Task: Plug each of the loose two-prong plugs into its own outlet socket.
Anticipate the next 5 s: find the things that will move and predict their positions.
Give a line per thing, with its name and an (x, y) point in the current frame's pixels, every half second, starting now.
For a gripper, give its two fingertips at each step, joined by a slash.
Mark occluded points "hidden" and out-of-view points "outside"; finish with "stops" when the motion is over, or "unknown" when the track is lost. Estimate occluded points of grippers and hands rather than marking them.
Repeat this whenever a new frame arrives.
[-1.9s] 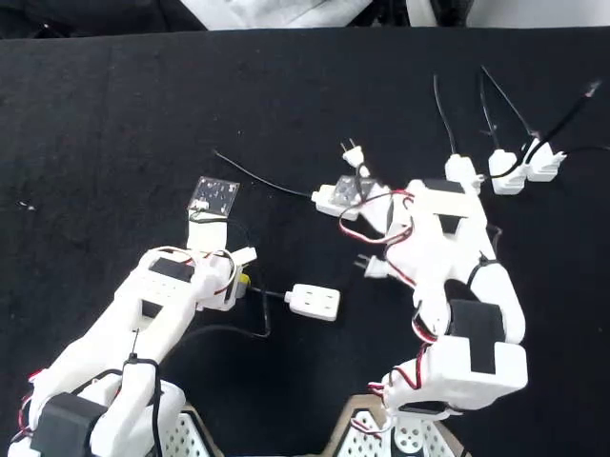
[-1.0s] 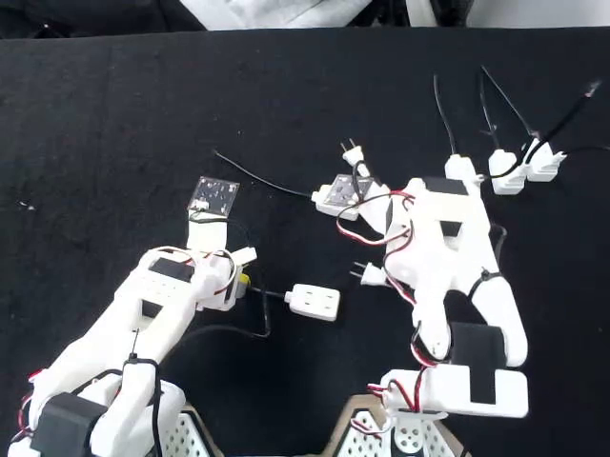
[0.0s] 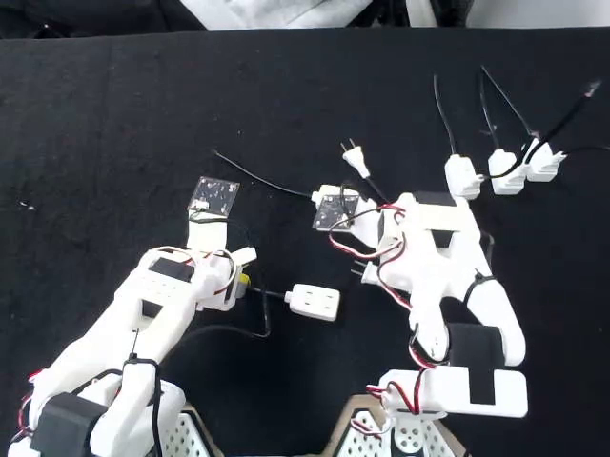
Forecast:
white two-prong plug with black cord: (375, 275) (373, 279) (375, 274) (376, 238) (356, 242) (338, 241) (328, 236) (331, 235) (331, 234) (325, 239) (319, 242)
left gripper: (233, 280)/(244, 280) (233, 280)/(244, 280) (233, 280)/(244, 280) (233, 280)/(244, 280) (233, 280)/(244, 280) (237, 255)/(248, 255) (251, 232)/(261, 233) (276, 220)/(286, 223) (298, 213)/(308, 216) (309, 222)/(317, 227) (309, 226)/(317, 231)
right gripper: (384, 283)/(387, 272) (383, 286)/(386, 275) (385, 282)/(388, 271) (381, 248)/(387, 239) (362, 252)/(369, 244) (341, 252)/(349, 246) (330, 249)/(339, 244) (331, 248)/(341, 243) (332, 248)/(342, 243) (326, 252)/(336, 247) (320, 256)/(330, 250)

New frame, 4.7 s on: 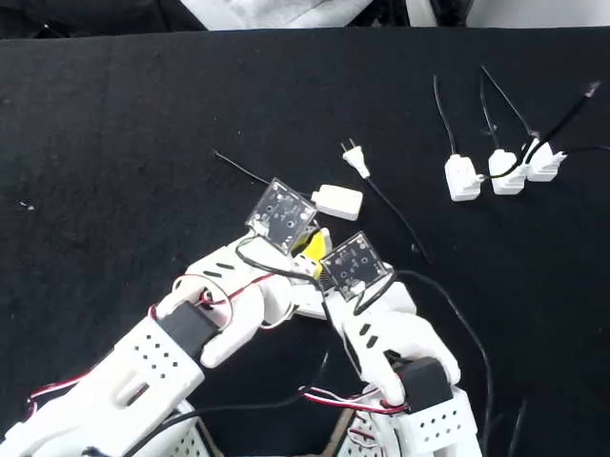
white two-prong plug with black cord: (323, 241) (316, 243) (309, 246) (304, 246) (304, 248) (303, 249) (302, 249) (304, 246) (303, 244) (304, 244) (299, 248)
left gripper: (313, 226)/(321, 231) (306, 226)/(315, 231) (300, 227)/(309, 230) (298, 225)/(307, 229) (280, 217)/(287, 221) (277, 222)/(285, 226) (276, 222)/(283, 226) (273, 226)/(282, 229) (245, 210)/(254, 213) (270, 208)/(277, 211) (274, 208)/(281, 210)
right gripper: (324, 254)/(334, 248) (317, 257)/(327, 251) (311, 259)/(320, 253) (307, 259)/(316, 252) (308, 262)/(317, 255) (307, 261)/(317, 254) (306, 260)/(316, 253) (305, 256)/(316, 245) (305, 255)/(316, 244) (305, 255)/(316, 244) (300, 257)/(311, 247)

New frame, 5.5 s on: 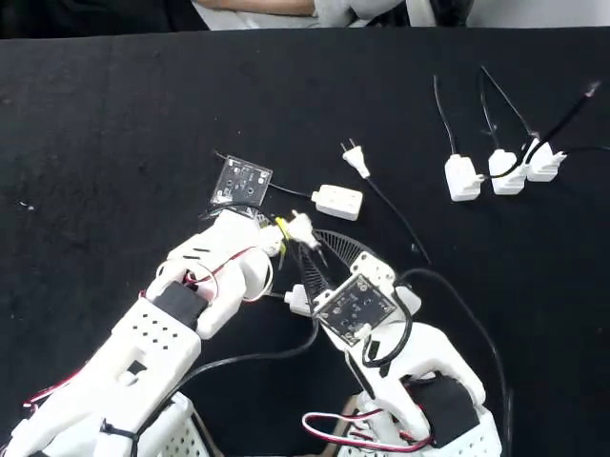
white two-prong plug with black cord: (301, 229) (300, 213) (305, 201) (303, 220) (307, 230) (302, 228) (300, 228) (308, 260) (314, 280) (318, 286) (319, 288)
left gripper: (270, 215)/(277, 218) (261, 211)/(269, 213) (250, 205)/(257, 207) (214, 173)/(222, 175) (194, 210)/(201, 211) (187, 247)/(195, 248) (191, 250)/(198, 251) (191, 256)/(198, 257) (191, 263)/(198, 265) stops
right gripper: (299, 241)/(313, 230) (300, 227)/(314, 214) (306, 215)/(319, 204) (304, 232)/(317, 220) (307, 241)/(320, 230) (299, 238)/(313, 227) (298, 238)/(310, 226) (308, 269)/(315, 255) (316, 287)/(319, 273) (320, 293)/(321, 279) (321, 295)/(323, 281)

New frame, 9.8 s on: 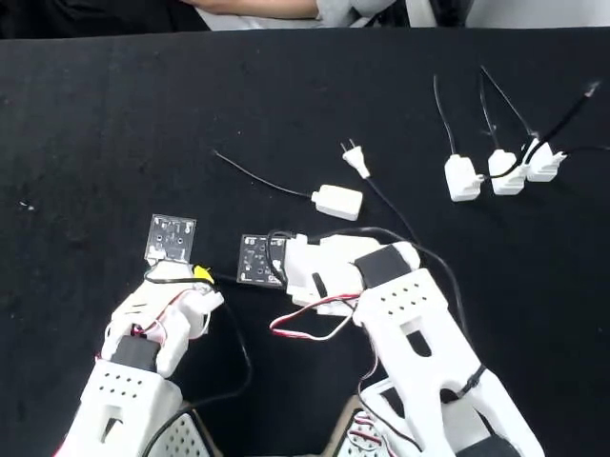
white two-prong plug with black cord: (324, 289) (327, 286) (328, 284) (328, 283) (331, 281) (329, 282) (331, 283) (331, 281) (331, 273) (334, 263) (338, 248)
white outlet socket with black cord: (315, 297) (316, 293) (317, 290) (318, 289) (321, 286) (319, 288) (320, 288) (320, 287) (320, 280) stops
left gripper: (191, 265)/(198, 267) (191, 265)/(198, 267) (189, 260)/(197, 262) (190, 256)/(198, 257) (198, 263)/(206, 264) (191, 260)/(199, 261) (202, 253)/(212, 254) (213, 262)/(223, 262) stops
right gripper: (325, 296)/(328, 282) (328, 293)/(331, 278) (329, 291)/(333, 276) (329, 290)/(333, 276) (332, 287)/(336, 273) (330, 289)/(334, 275) (332, 289)/(335, 275) (332, 288)/(336, 274) (331, 280)/(337, 266) (332, 269)/(340, 257) (336, 255)/(347, 244)

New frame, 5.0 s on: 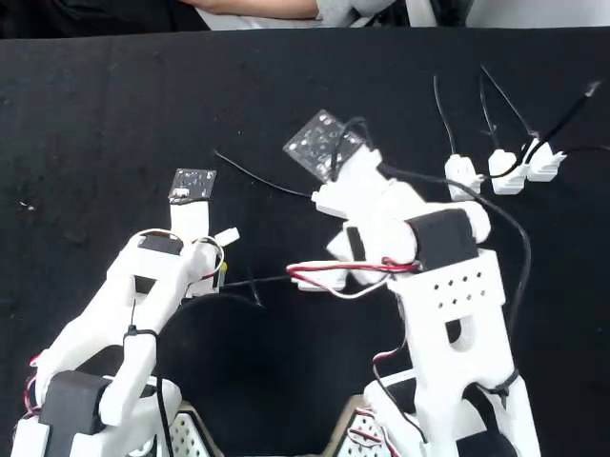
white two-prong plug with black cord: (338, 248) (337, 251) (336, 255) (335, 258) (333, 260) stops
left gripper: (213, 267)/(223, 267) (213, 265)/(223, 265) (213, 263)/(224, 263) (213, 262)/(224, 262) (213, 262)/(224, 262) (213, 262)/(224, 262) (213, 262)/(224, 262) (213, 262)/(224, 262) (213, 262)/(224, 262) (173, 253)/(183, 250) (132, 254)/(142, 249)
right gripper: (336, 255)/(347, 244) (335, 258)/(346, 248) (333, 262)/(345, 251) (332, 265)/(344, 255) (330, 266)/(343, 257) (329, 268)/(341, 259) (329, 268)/(341, 260) (327, 273)/(347, 259) (333, 272)/(354, 251) (350, 315)/(358, 290) (337, 331)/(338, 308)

